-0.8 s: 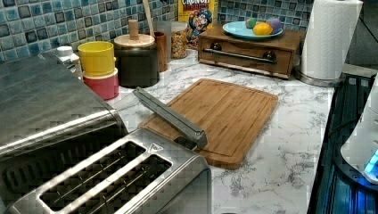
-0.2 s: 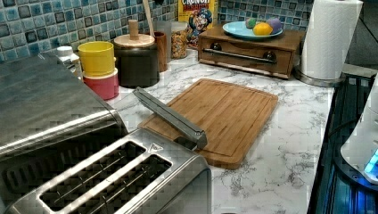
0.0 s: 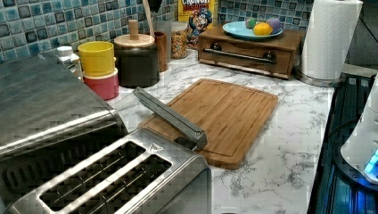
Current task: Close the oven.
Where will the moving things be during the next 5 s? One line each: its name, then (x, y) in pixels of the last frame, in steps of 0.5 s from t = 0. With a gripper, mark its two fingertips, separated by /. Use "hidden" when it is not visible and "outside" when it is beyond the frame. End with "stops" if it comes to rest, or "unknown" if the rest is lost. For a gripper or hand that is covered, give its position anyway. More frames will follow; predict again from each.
black robot gripper: (154, 11)/(157, 12) (163, 37)/(167, 39) (172, 61)/(176, 64) (180, 84)/(185, 87) (184, 103)/(190, 107) (180, 112)/(185, 115) (167, 96)/(172, 100) (162, 104)/(167, 107) (161, 108)/(165, 112) (165, 113)/(170, 116) (164, 112)/(168, 115)

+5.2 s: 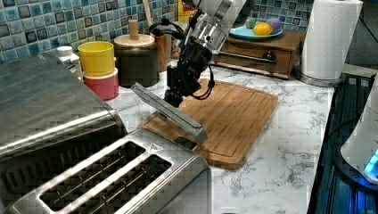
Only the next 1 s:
glass oven door with metal handle: (147, 125) (137, 113) (115, 105)
black robot gripper: (162, 111)/(167, 115) (143, 94)/(148, 97) (107, 73)/(112, 76)

